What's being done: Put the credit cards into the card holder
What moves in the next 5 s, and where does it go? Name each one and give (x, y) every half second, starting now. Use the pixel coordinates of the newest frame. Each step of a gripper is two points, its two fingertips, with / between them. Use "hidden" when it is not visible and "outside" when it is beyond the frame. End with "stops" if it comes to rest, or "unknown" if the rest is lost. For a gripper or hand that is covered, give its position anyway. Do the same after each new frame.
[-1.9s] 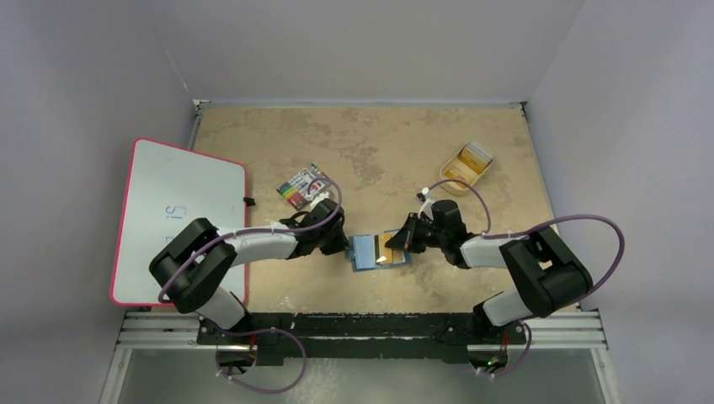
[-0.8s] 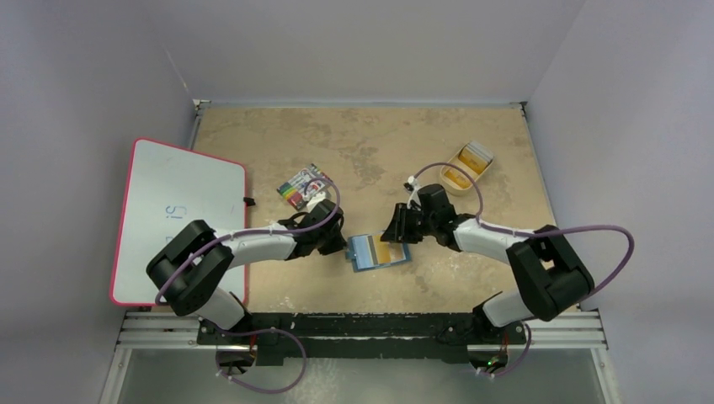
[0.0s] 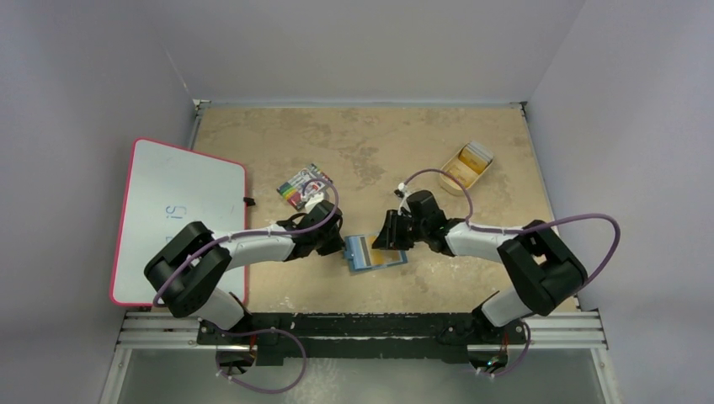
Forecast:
robot's left gripper: (343, 245)/(344, 245) (343, 245)/(344, 245) (335, 243)/(344, 240) (325, 219)/(346, 215) (312, 211)/(335, 214) (306, 213)/(329, 216) stops
robot's right gripper: (373, 246)/(378, 246) (364, 248)/(369, 249) (363, 224)/(370, 224) (406, 155)/(415, 153) (455, 158)/(464, 154) (473, 158)/(484, 152) (475, 160)/(486, 153) (478, 157)/(487, 151) (482, 155)/(486, 152) (480, 153)/(480, 153) (446, 147)/(446, 147)

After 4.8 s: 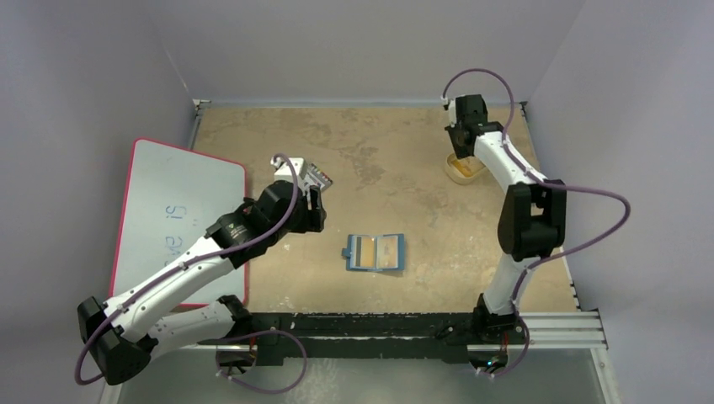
gold credit card: hidden (403, 157) (382, 191) (380, 198) (380, 202) (381, 206) (382, 211) (379, 217) (375, 223) (371, 240) (370, 250)
robot's left gripper: (301, 212)/(325, 213) (319, 212)/(340, 209) (354, 203)/(364, 200) (367, 199)/(370, 198) (370, 197)/(371, 197) (375, 195)/(377, 195) (375, 208)/(379, 208) (375, 213)/(376, 213) (371, 220)/(372, 220) (366, 244)/(367, 243) (367, 247)/(368, 247)
robot's right gripper: (466, 151)/(466, 151) (409, 162)/(409, 162) (388, 200)/(388, 200) (386, 206)/(386, 206) (385, 206)/(385, 206) (385, 214)/(385, 214) (385, 223)/(385, 223) (386, 224)/(386, 223) (400, 214)/(404, 214) (393, 230)/(396, 230) (395, 238)/(397, 238)

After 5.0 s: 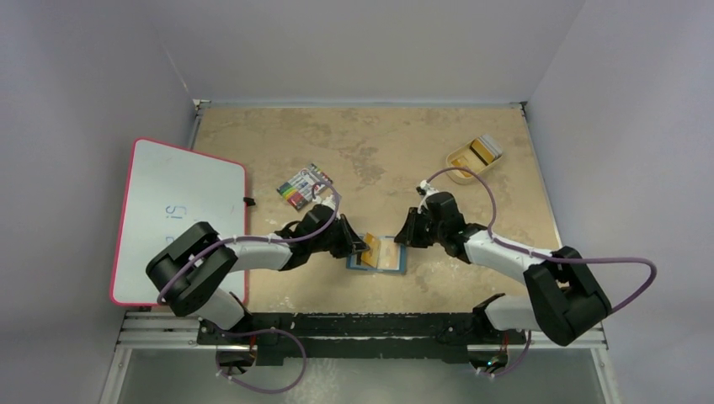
robot's left gripper: (367, 248)/(368, 247) (366, 249)/(367, 249) (366, 251)/(367, 250) (370, 250)/(371, 249) (374, 248)/(375, 248) (374, 244)/(375, 244) (373, 242)/(374, 242) stops

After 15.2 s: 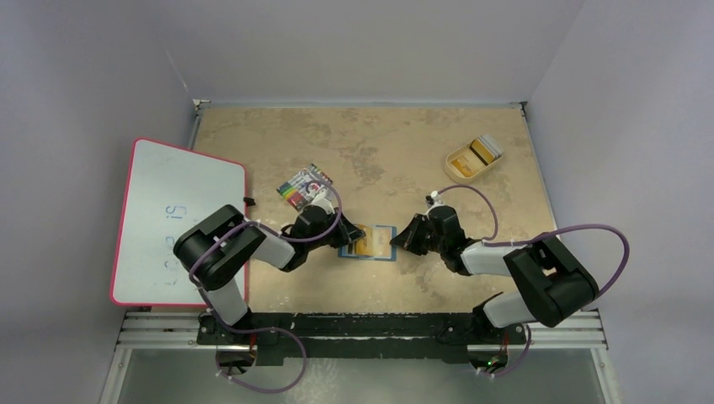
gold credit card: (363, 240) (365, 241) (367, 242) (369, 242) (370, 241) (371, 241) (375, 242) (380, 242) stops
robot's left gripper: (363, 233)/(364, 233) (364, 235)/(365, 235) (365, 237)/(366, 236) (370, 236)/(372, 234) (360, 228)/(370, 225) (357, 231)/(369, 227) (372, 237)/(383, 233) (363, 229)/(374, 224) (340, 234)/(354, 229) (345, 234)/(358, 230) (349, 235)/(362, 231)

